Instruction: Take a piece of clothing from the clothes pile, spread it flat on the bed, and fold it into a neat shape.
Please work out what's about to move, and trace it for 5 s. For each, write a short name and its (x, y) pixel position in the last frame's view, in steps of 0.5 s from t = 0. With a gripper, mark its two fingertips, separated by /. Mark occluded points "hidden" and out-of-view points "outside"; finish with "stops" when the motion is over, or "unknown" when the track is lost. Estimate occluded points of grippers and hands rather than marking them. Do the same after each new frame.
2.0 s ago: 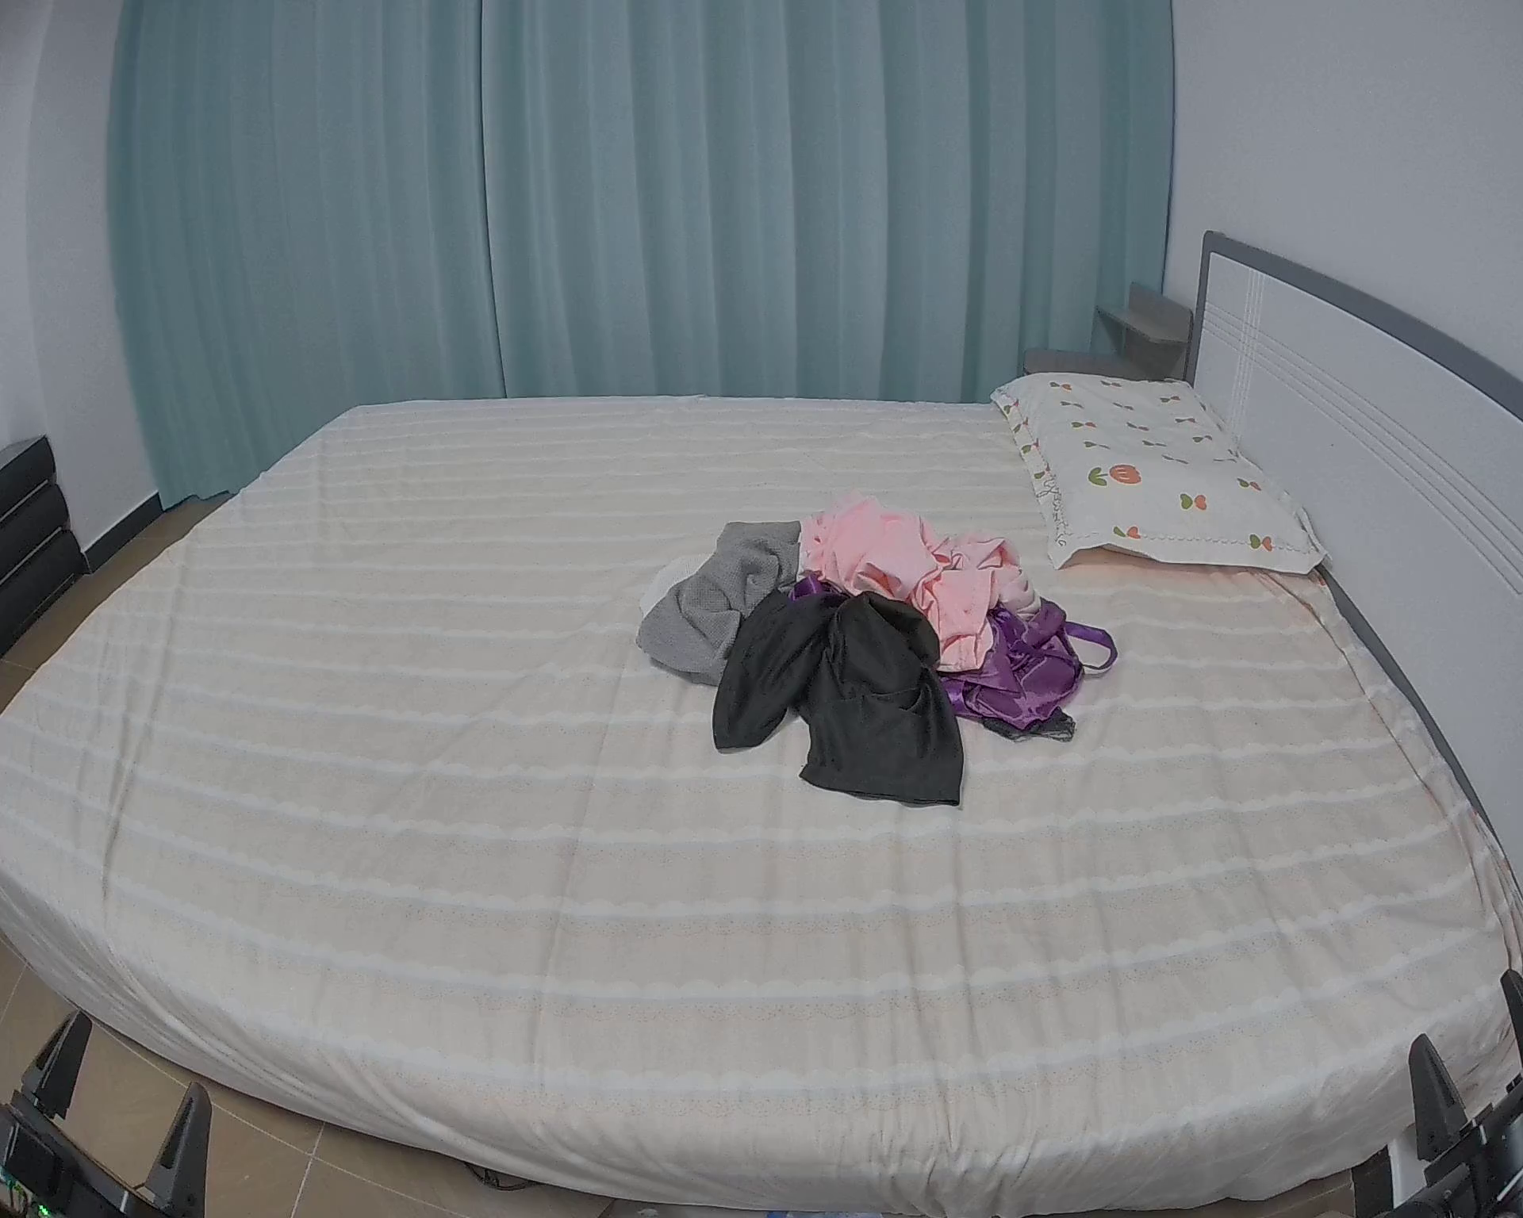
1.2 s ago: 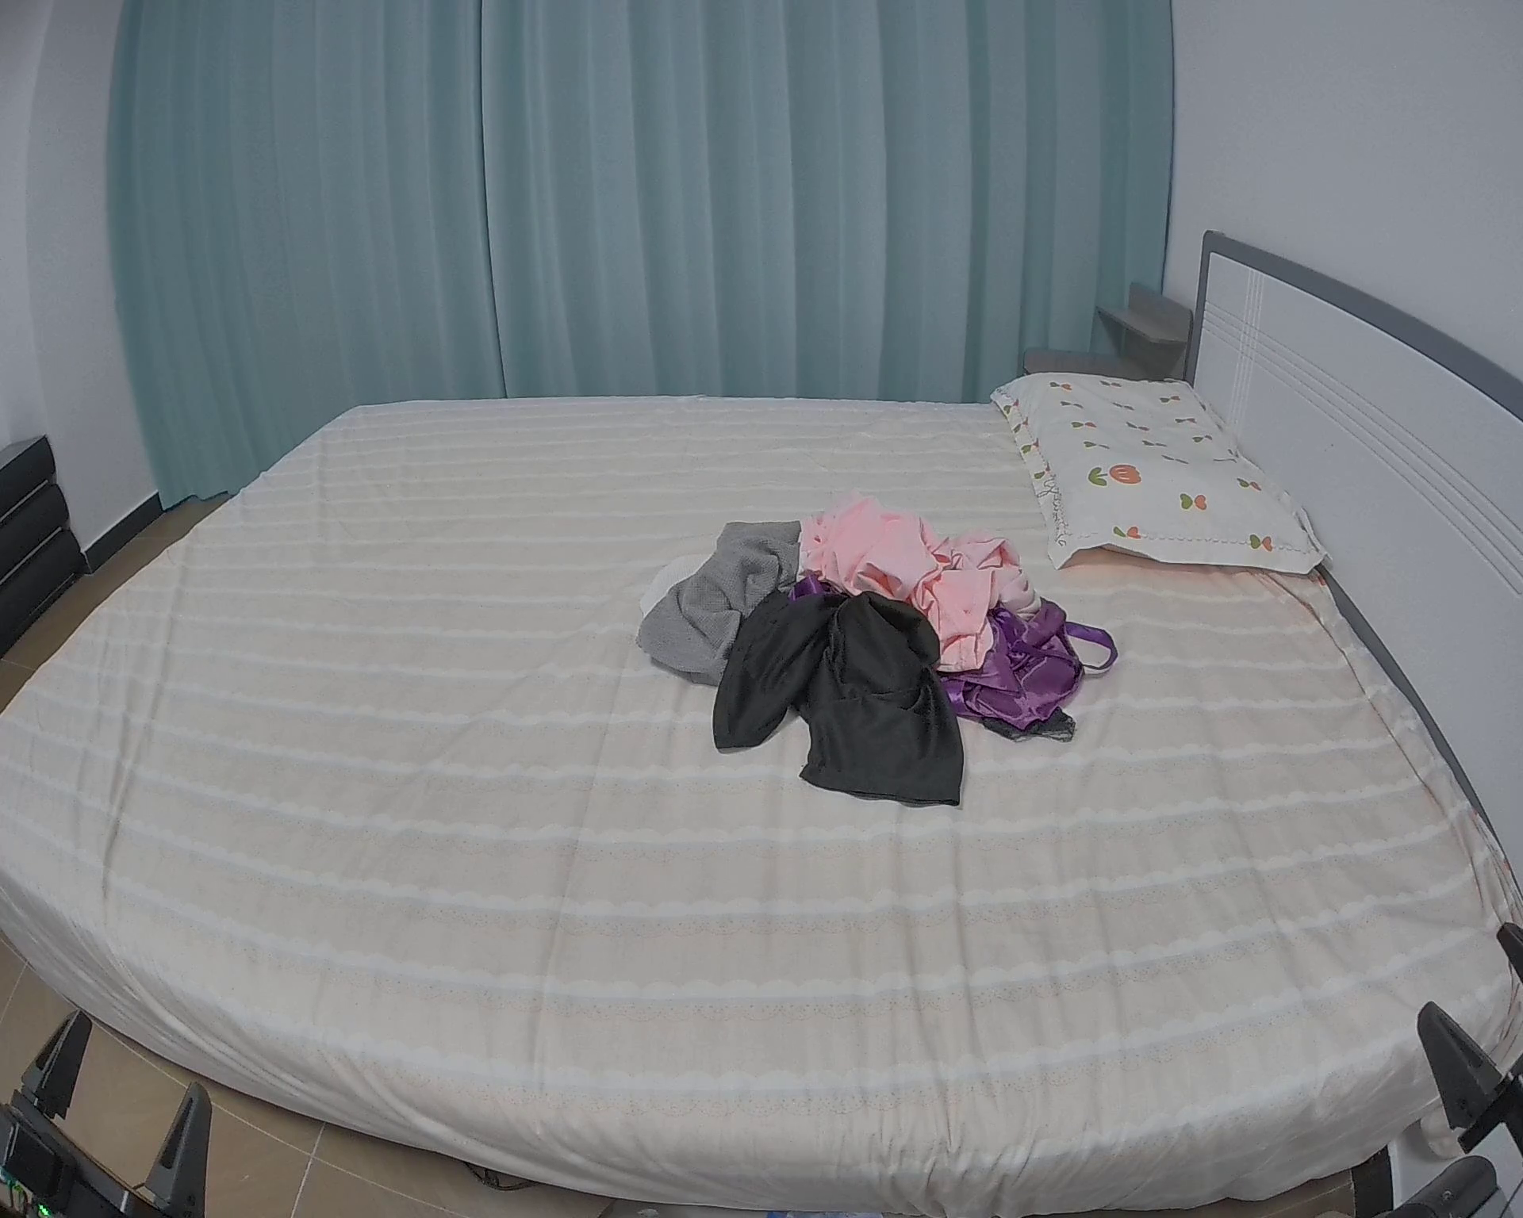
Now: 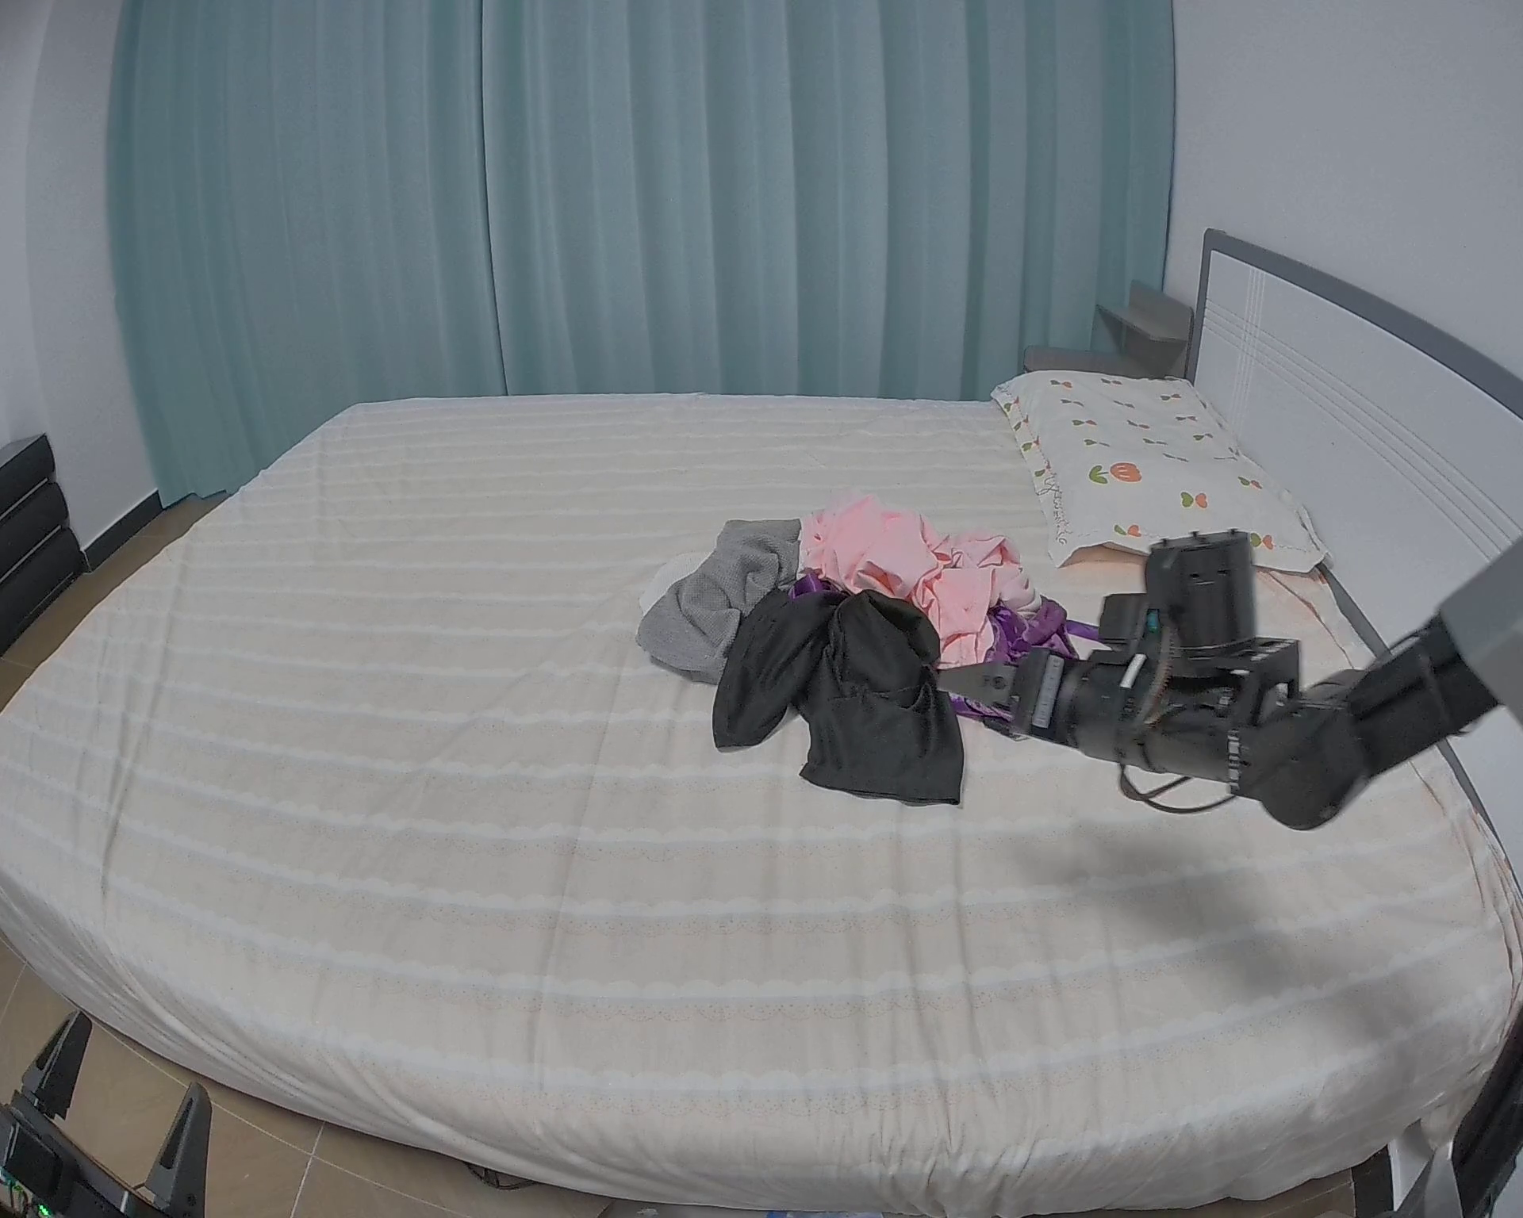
black T-shirt: (845, 690) (845, 690) (844, 689) (843, 688) (841, 686) (844, 686) (885, 726) (909, 735) (921, 740) stops
robot's left gripper: (85, 1016)/(196, 1085) (85, 1016)/(196, 1085) (85, 1016)/(196, 1085) (85, 1016)/(196, 1085) (85, 1016)/(196, 1085) (85, 1016)/(196, 1085) (85, 1016)/(196, 1086) (46, 980)/(153, 1053) (107, 886)/(213, 978) (362, 910)/(470, 992) (526, 899)/(637, 955)
robot's right gripper: (947, 683)/(1043, 714) (865, 720)/(951, 755) (885, 732)/(971, 764) (881, 758)/(927, 773) (896, 760)/(901, 763) (944, 727)/(948, 732) (1014, 604)/(1017, 611) (1068, 512)/(1069, 519) (1082, 507)/(1083, 515) (1082, 521)/(1083, 528) (1077, 522)/(1078, 529)

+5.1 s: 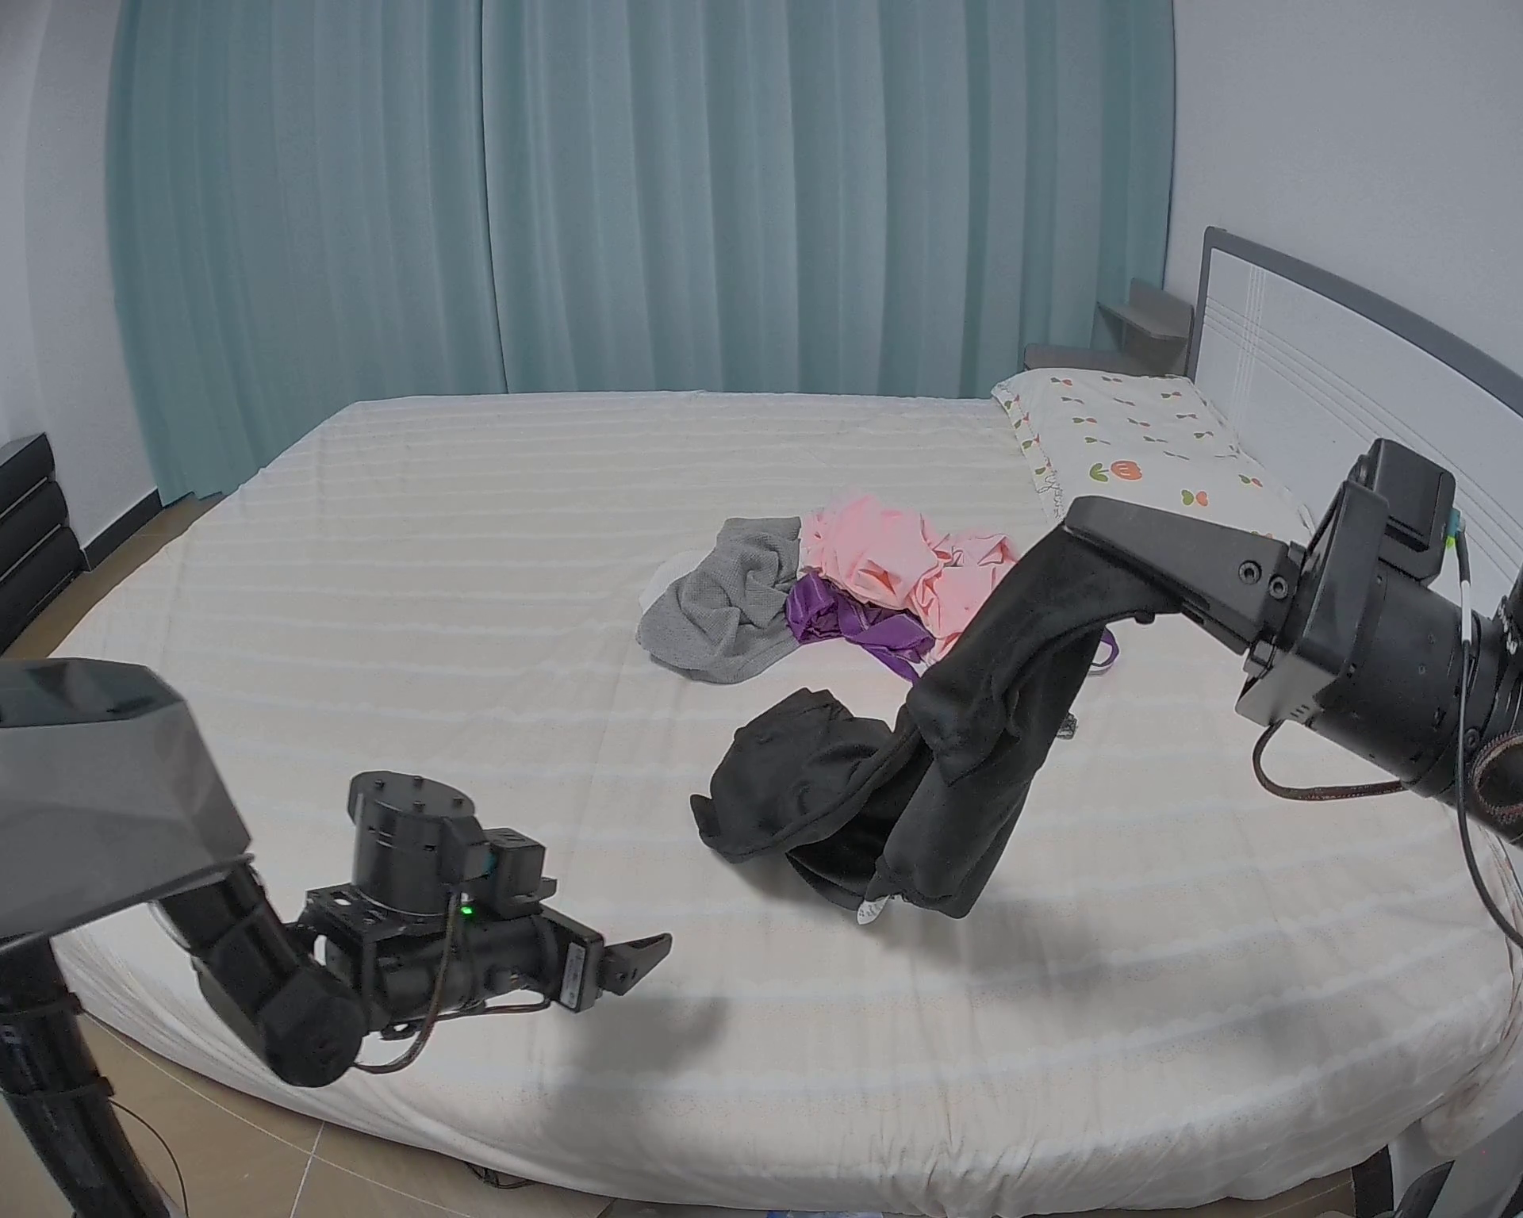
black T-shirt: (921, 745) (932, 739) (934, 746) (903, 758) (863, 658) (835, 795) (821, 805) (806, 815) (807, 823) (833, 830) (859, 836)
robot's left gripper: (551, 884)/(662, 936) (642, 830)/(749, 871) (701, 824)/(722, 830) (635, 719)/(643, 719) (465, 484)/(474, 480) (495, 707)/(502, 702) (519, 818)/(526, 813) (518, 824)/(525, 820) (519, 810)/(527, 806) stops
robot's right gripper: (1078, 514)/(1079, 521) (1084, 444)/(1085, 453) (1080, 472)/(1081, 480) (1071, 423)/(1074, 430) (1147, 263)/(1151, 270) (1048, 574)/(1052, 577) (1035, 713)/(1039, 716) (1042, 713)/(1046, 716) (1039, 714)/(1043, 717) (1041, 705)/(1046, 708) (1043, 699)/(1047, 703)

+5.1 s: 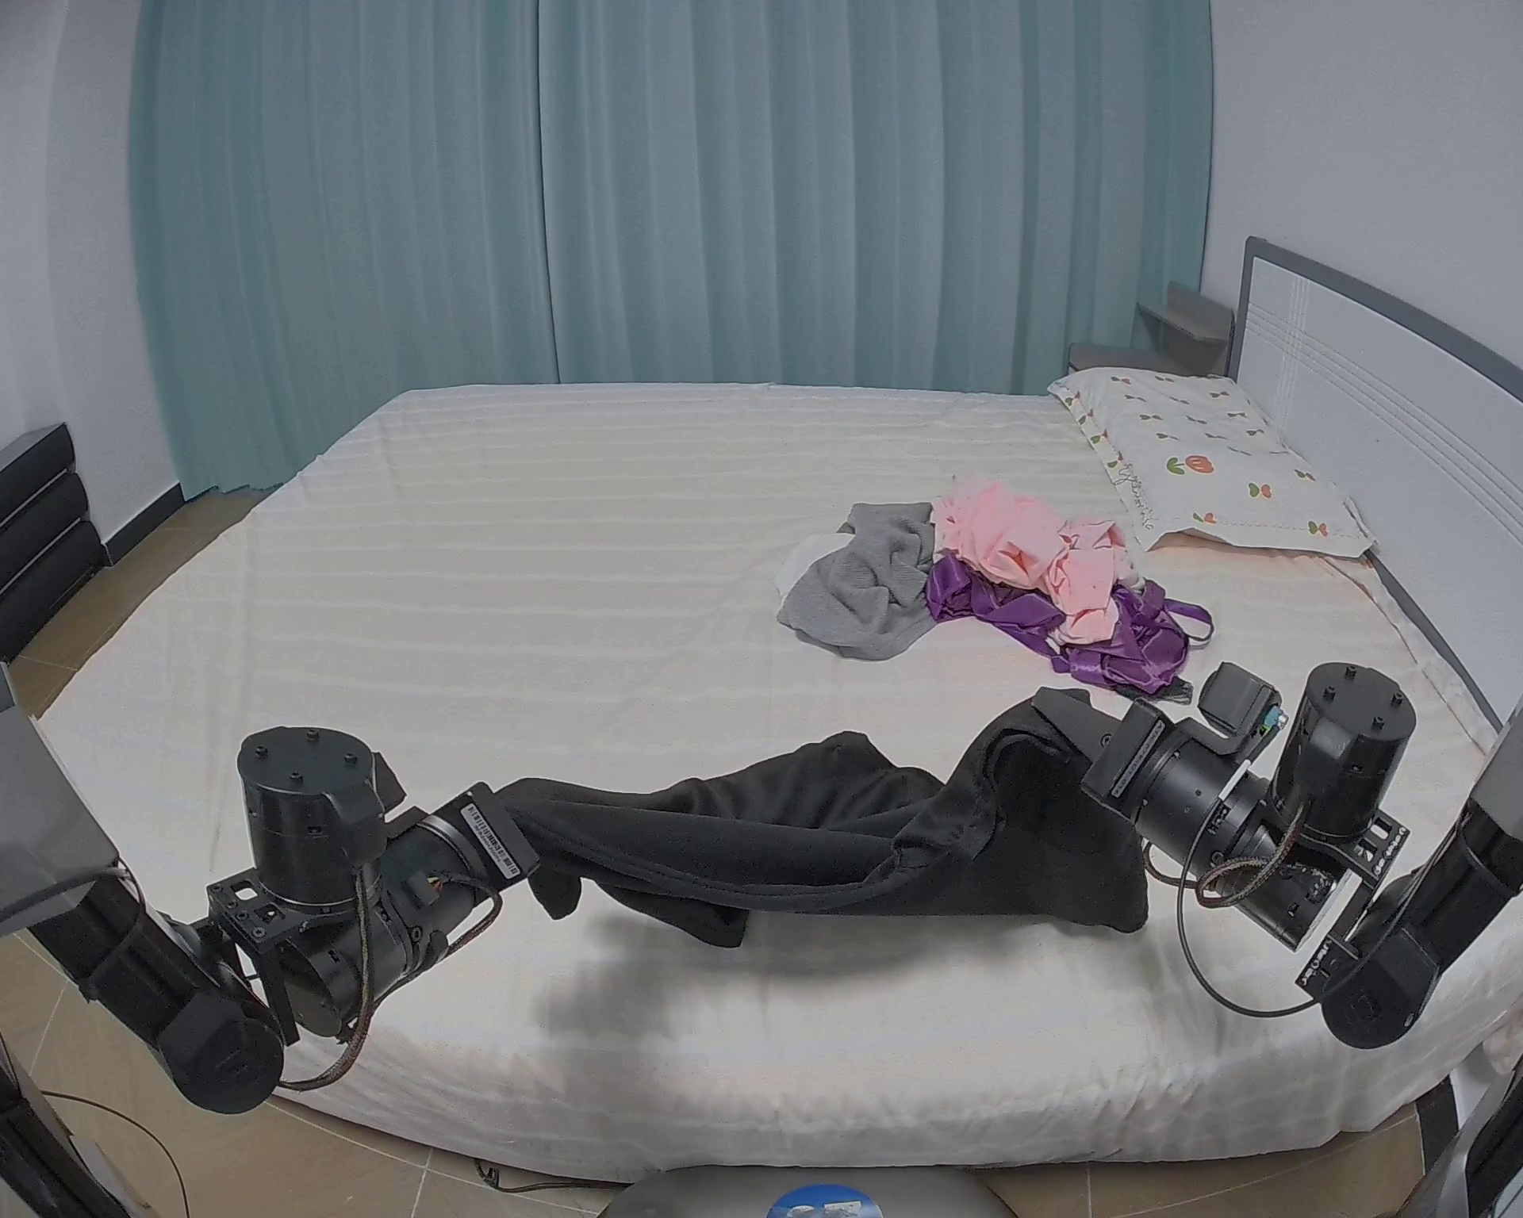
black T-shirt: (864, 837) (873, 843) (883, 849) (883, 849) (881, 854) (874, 835) (855, 757) (836, 718) (835, 800) (822, 839) (809, 877)
robot's left gripper: (514, 802)/(521, 798) (514, 801)/(521, 796) (512, 796)/(519, 792) (496, 782)/(503, 777) (492, 799)/(499, 795) (473, 791)/(481, 787) (380, 548)/(388, 540) (477, 512)/(485, 506) (542, 582)/(549, 577) (583, 666)/(597, 656) (542, 699)/(615, 637)
robot's right gripper: (1043, 699)/(1047, 703) (1049, 692)/(1053, 695) (1049, 690)/(1054, 693) (1052, 686)/(1056, 689) (1095, 715)/(1099, 718) (1209, 677)/(1210, 681) (1349, 394)/(1349, 402) (1179, 318)/(1184, 324) (1036, 454)/(1041, 458) (997, 589)/(1010, 597) (982, 570)/(1054, 624)

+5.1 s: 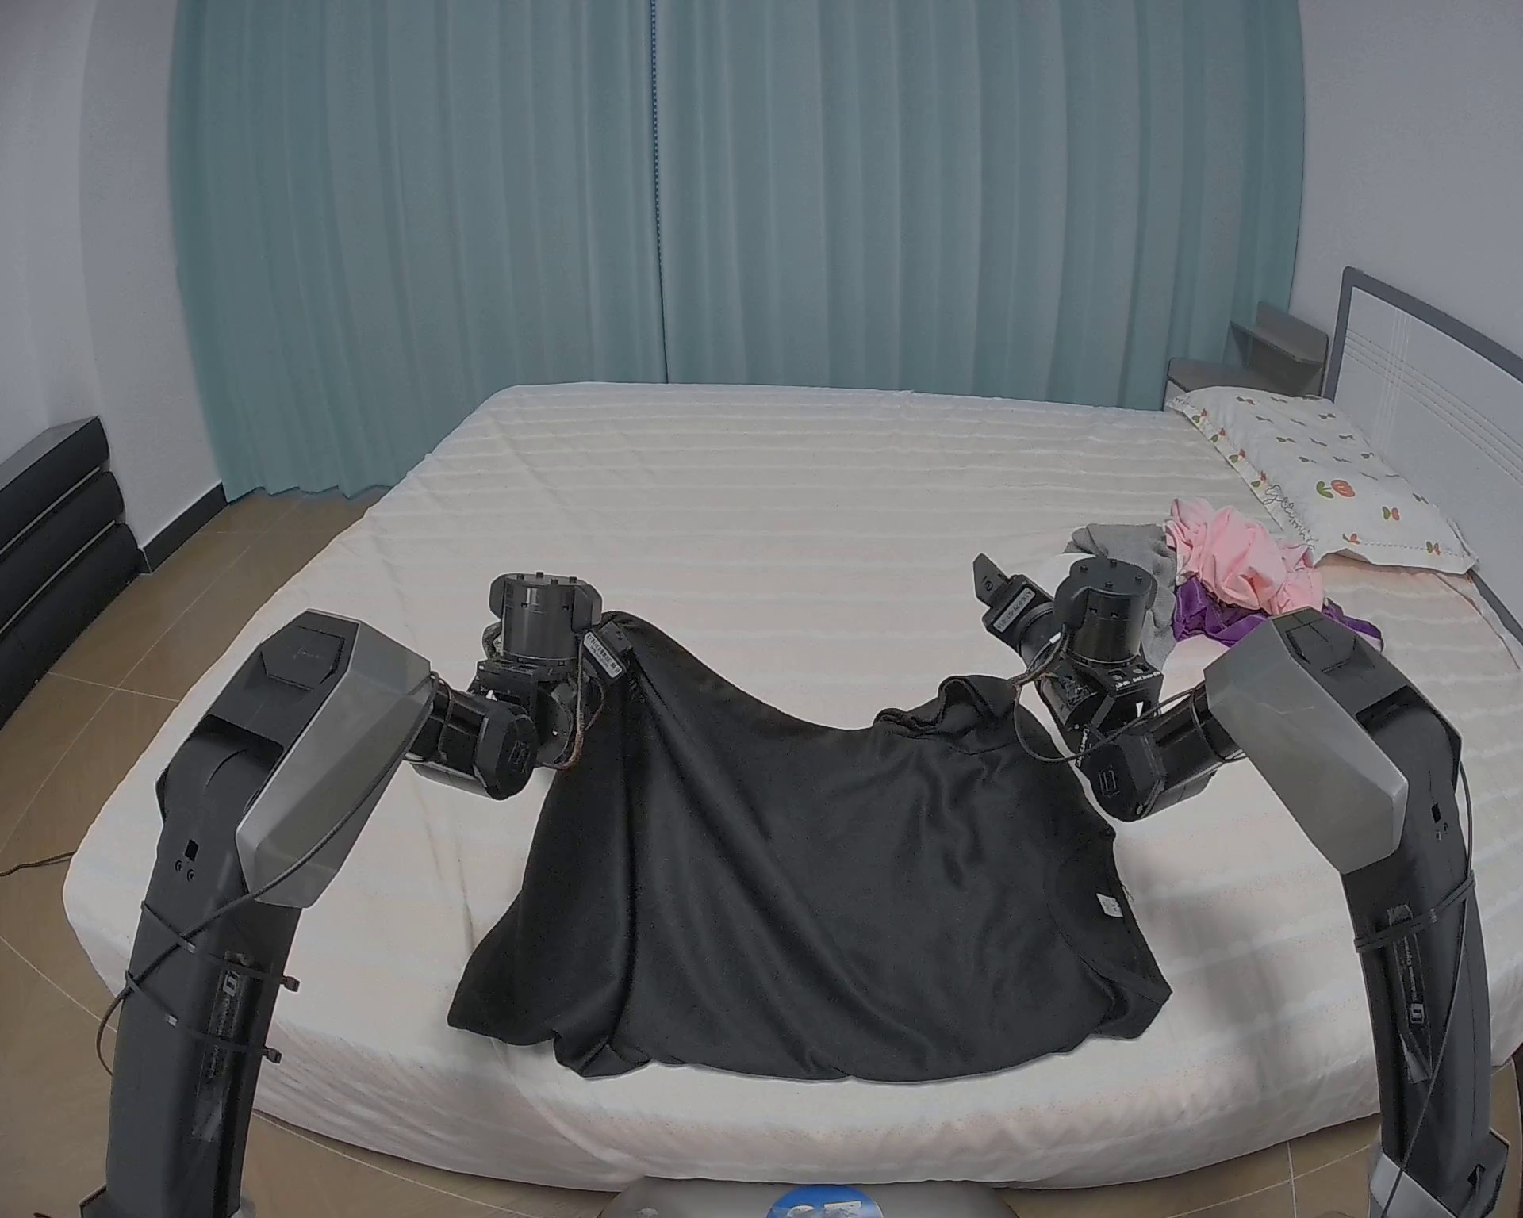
robot's left gripper: (536, 696)/(609, 634) (518, 774)/(604, 729) (486, 799)/(577, 750) (468, 899)/(556, 839) (432, 988)/(518, 926) (434, 1006)/(517, 944) (454, 1011)/(507, 970) (448, 978)/(453, 975) (347, 978)/(352, 976) stops
robot's right gripper: (989, 566)/(1060, 621) (990, 660)/(1061, 711) (999, 693)/(1063, 755) (1027, 757)/(1091, 819) (1047, 819)/(1111, 879) (1045, 845)/(1109, 905) (1042, 852)/(1107, 911) (1045, 850)/(1109, 910) (1063, 866)/(1132, 918) (1073, 907)/(1149, 949) (1145, 951)/(1149, 953)

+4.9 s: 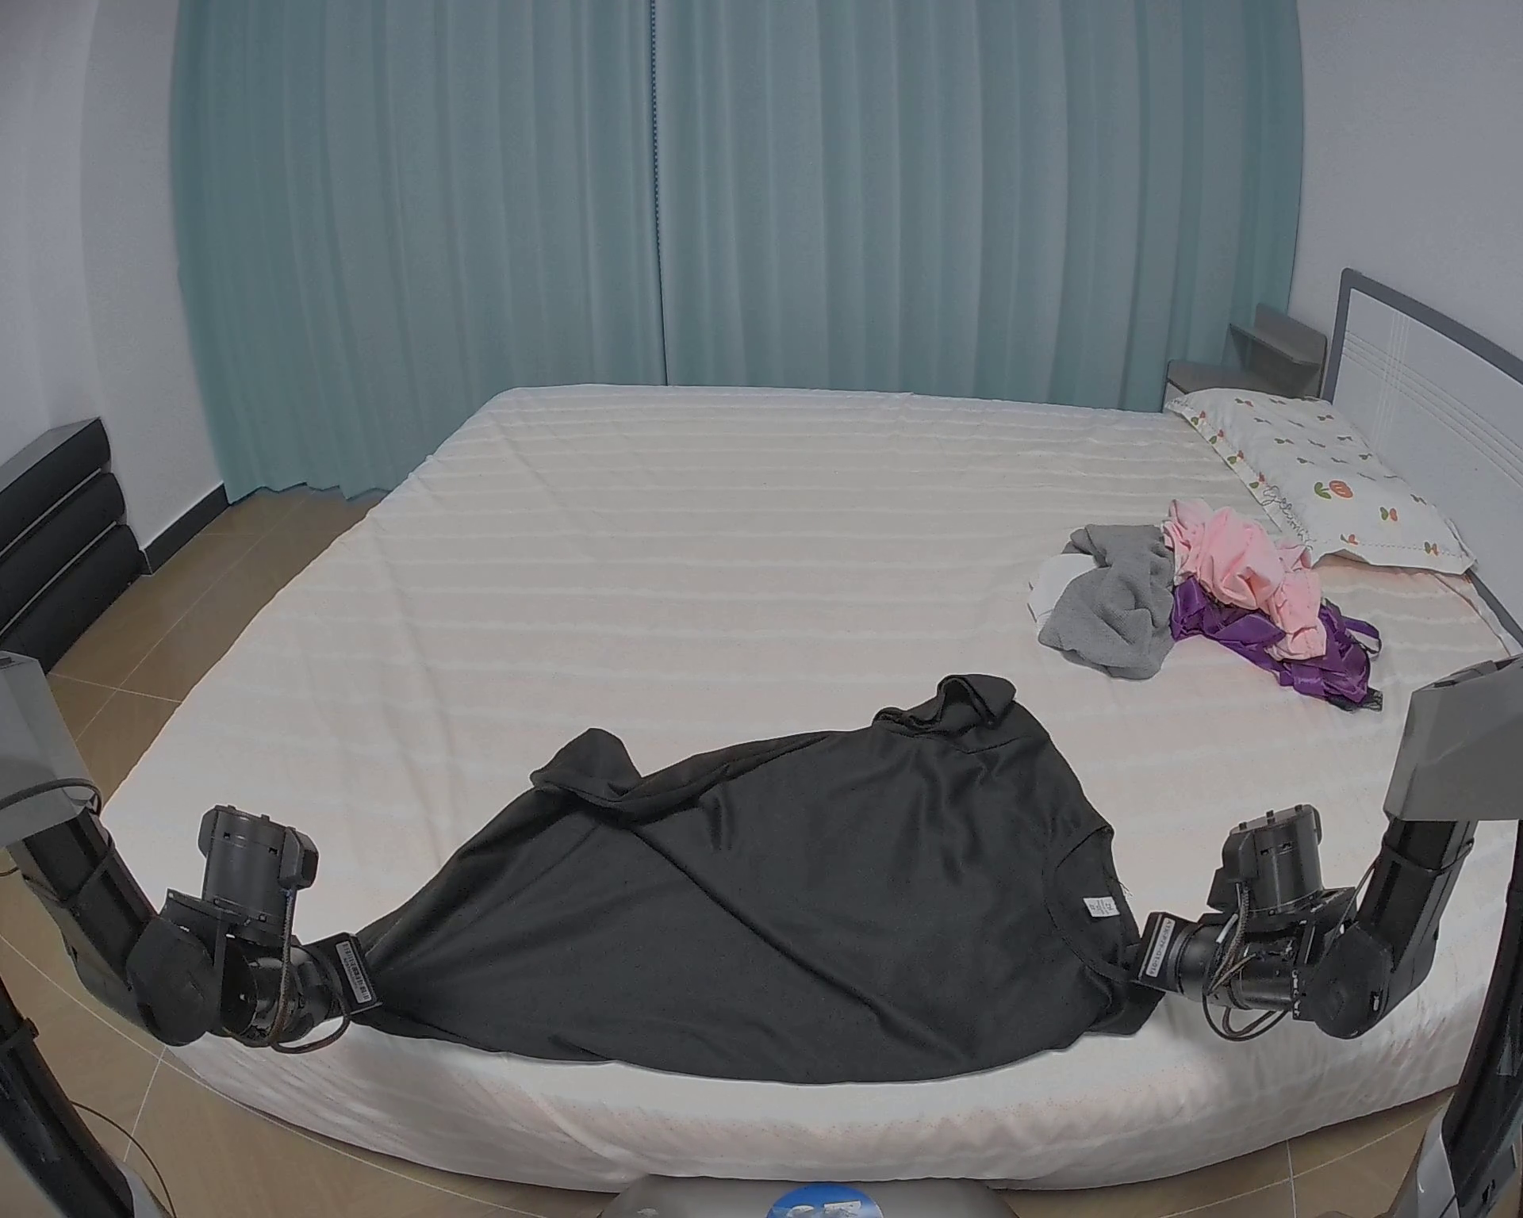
black T-shirt: (797, 909) (797, 909) (797, 909) (792, 924) (786, 939) (785, 942) (785, 942) (779, 934) (761, 923) (750, 919) (746, 917)
robot's left gripper: (339, 985)/(344, 984) (355, 998)/(361, 997) (329, 1010)/(405, 989) (318, 959)/(412, 915) (351, 930)/(442, 876) (445, 838)/(534, 778) (574, 832)/(662, 774) (590, 752)/(596, 748) (532, 690)/(537, 686) (496, 693)/(566, 634) (440, 707)/(511, 653)
robot's right gripper: (1131, 955)/(1137, 957) (1188, 932)/(1193, 933) (1138, 910)/(1213, 941) (1162, 821)/(1231, 872) (1151, 826)/(1221, 875) (1137, 838)/(1208, 887) (1130, 848)/(1201, 896) (1126, 854)/(1197, 901) (1117, 848)/(1187, 894) stops

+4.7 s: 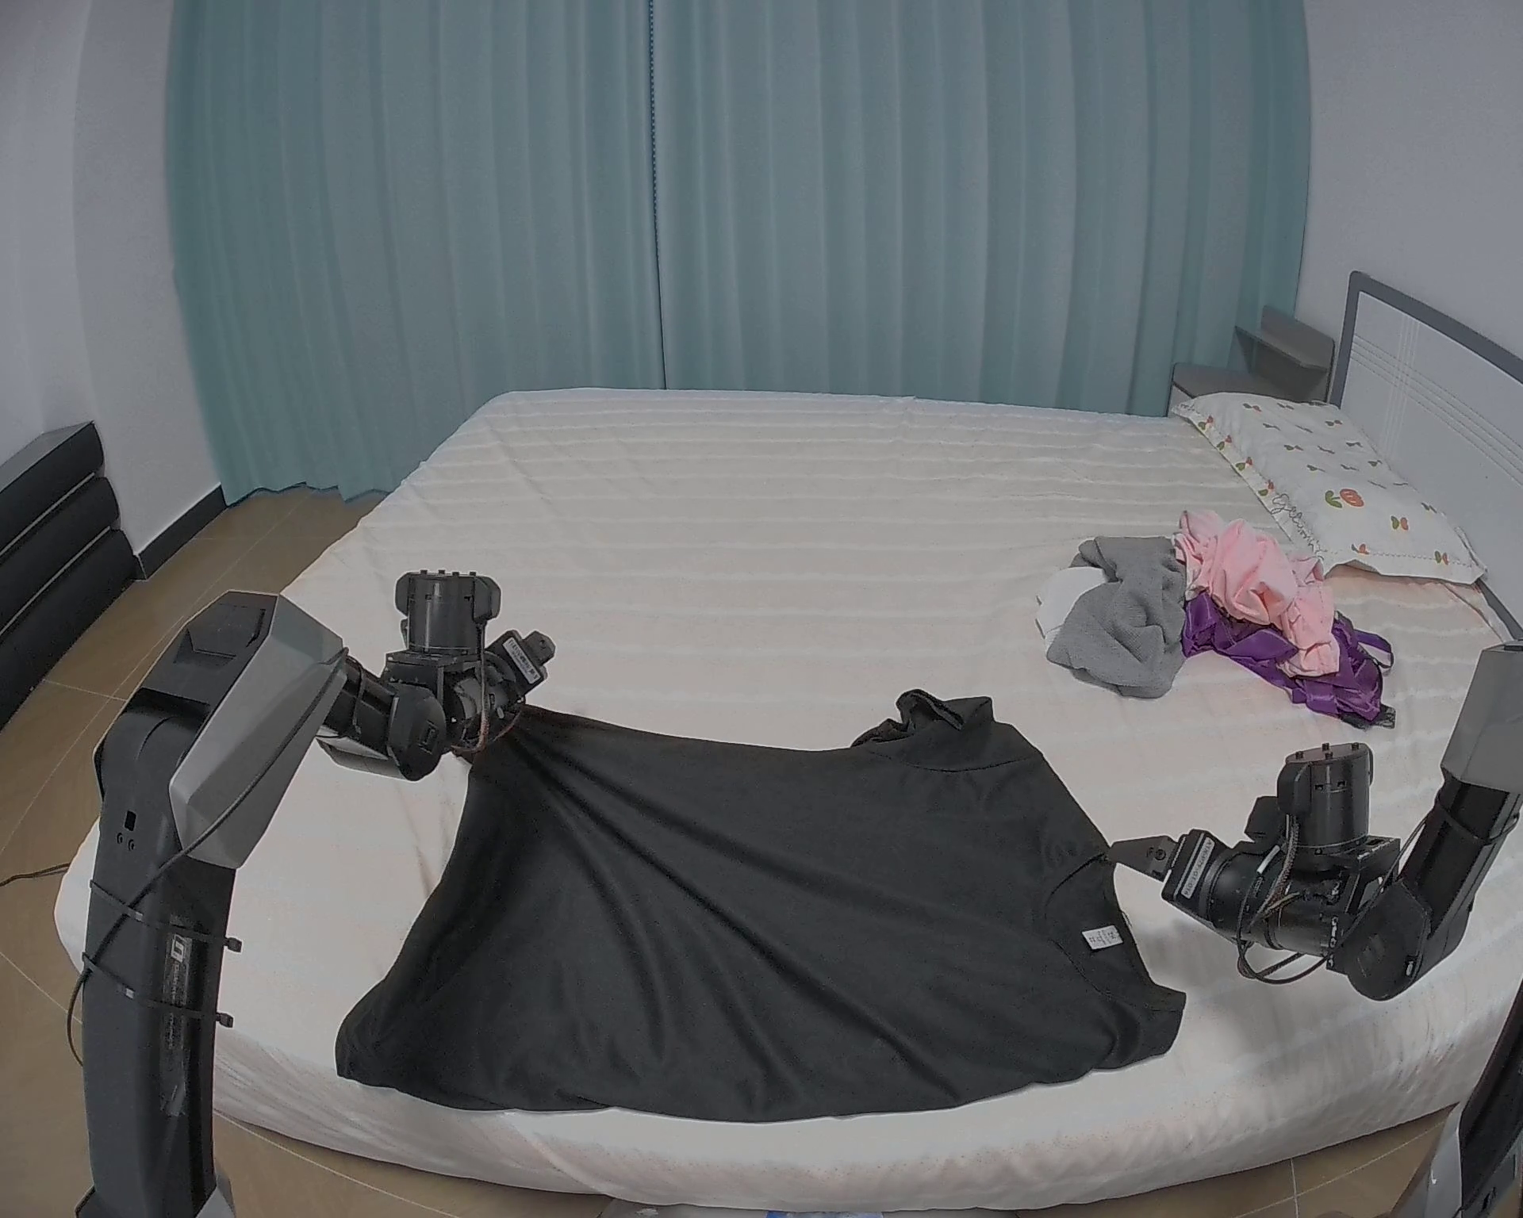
robot's left gripper: (473, 703)/(545, 646) (429, 716)/(501, 665) (458, 714)/(478, 699) (444, 657)/(447, 654) (405, 694)/(471, 637) (372, 686)/(434, 612) (376, 785)/(431, 696) (420, 825)/(464, 729) (430, 859)/(473, 766) stops
robot's right gripper: (1115, 853)/(1185, 899) (1114, 855)/(1184, 900) (1114, 856)/(1184, 901) (1112, 857)/(1182, 902) (1114, 836)/(1179, 889) (1082, 795)/(1146, 853) (998, 718)/(1064, 789) (918, 715)/(988, 781) (962, 683)/(1034, 728) (960, 709)/(1034, 743) (971, 717)/(1044, 751)

